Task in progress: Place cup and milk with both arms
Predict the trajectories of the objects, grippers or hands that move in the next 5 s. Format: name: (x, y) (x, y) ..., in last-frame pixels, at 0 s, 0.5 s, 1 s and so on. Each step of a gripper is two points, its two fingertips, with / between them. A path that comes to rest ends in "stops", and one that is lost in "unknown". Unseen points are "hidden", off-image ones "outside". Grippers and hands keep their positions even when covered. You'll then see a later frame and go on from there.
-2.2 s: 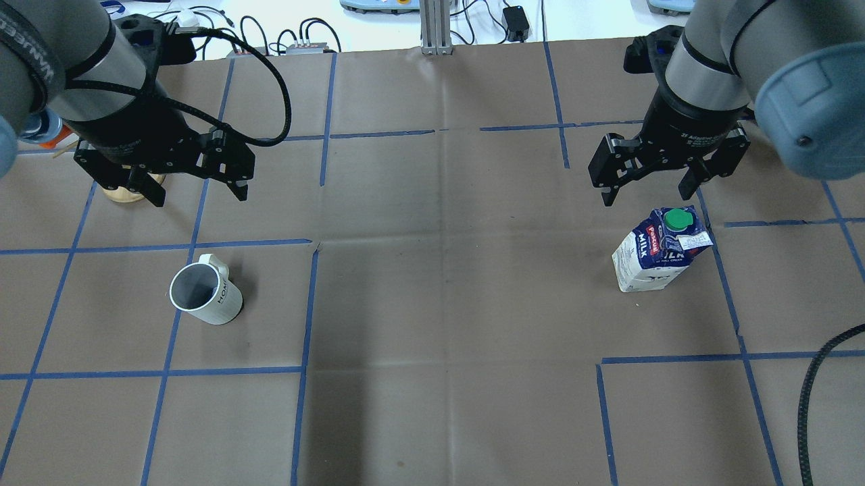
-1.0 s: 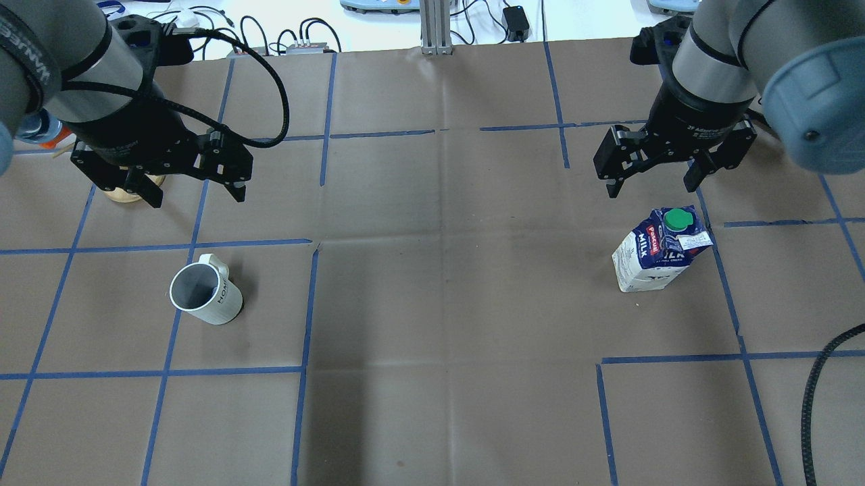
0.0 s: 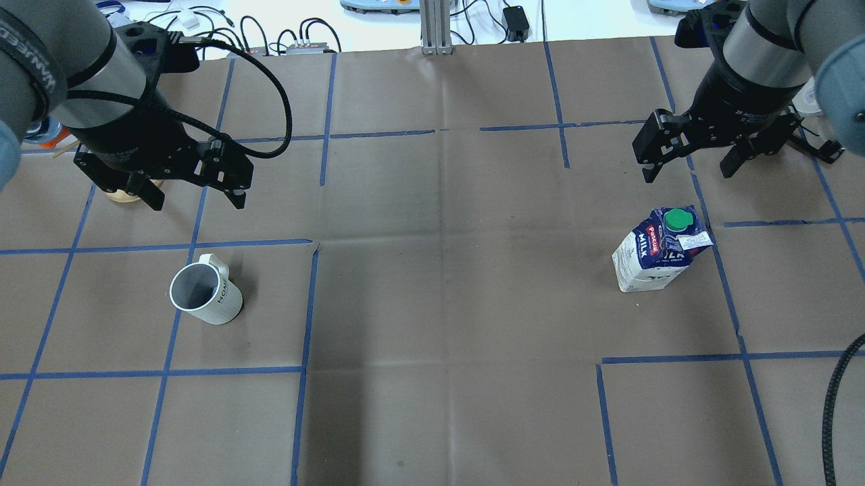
white mug: (207, 290) (207, 290) (207, 290) (207, 290) (207, 290) (212, 277) (222, 253) (301, 197) (378, 148) (412, 142) (419, 146)
robot's left gripper: (165, 206)/(240, 205) (127, 232)/(198, 236) (95, 277)/(155, 281) (132, 280)/(183, 283) (152, 292)/(198, 293) (175, 296)/(190, 295) (207, 242)/(209, 242) (308, 169)/(310, 169) (384, 138)/(386, 138) (404, 140)/(405, 140) (398, 147)/(404, 146)
robot's right gripper: (651, 175)/(722, 171) (652, 173)/(724, 169) (652, 167)/(726, 164) (628, 161)/(702, 160) (620, 162)/(695, 161) stops

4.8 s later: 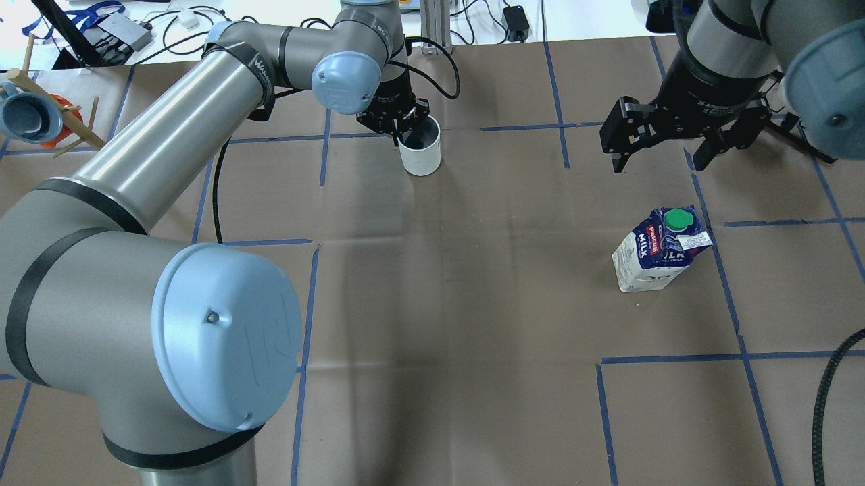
blue and white milk carton: (658, 251) (658, 251) (658, 251) (658, 250) (659, 249) (659, 234) (642, 189) (568, 163) (493, 136) (468, 119) (468, 116)
robot's left gripper: (402, 145)/(404, 145) (378, 141)/(411, 138) (296, 115)/(360, 111) (204, 154)/(285, 156) (159, 211)/(244, 213) (174, 191)/(255, 192) stops
robot's right gripper: (620, 166)/(694, 165) (664, 164)/(737, 159) (680, 194)/(748, 191) (648, 217)/(707, 216) (641, 224)/(694, 223) (652, 216)/(685, 215) (637, 152)/(671, 150) (519, 99)/(550, 98) (459, 99)/(488, 99) (450, 109)/(491, 109) (450, 99)/(501, 99)

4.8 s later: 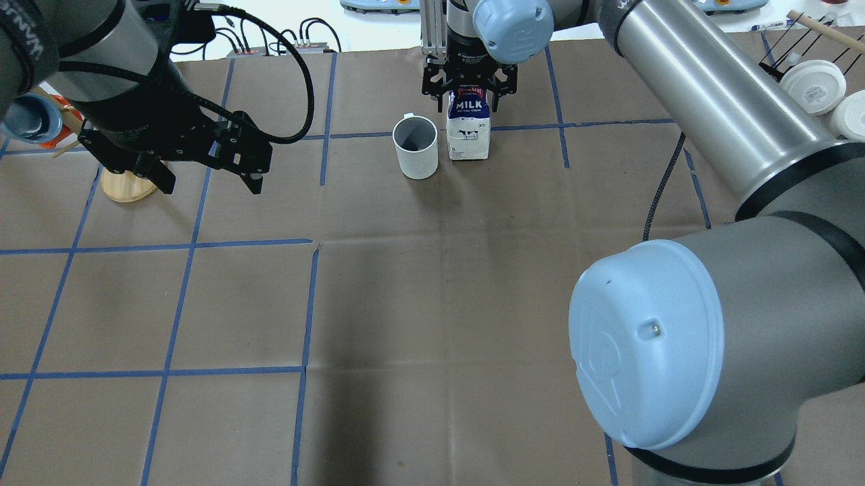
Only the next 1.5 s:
robot's right gripper: (447, 103)/(497, 103) (470, 93)/(526, 90) (549, 122)/(615, 118) (598, 189)/(672, 188)

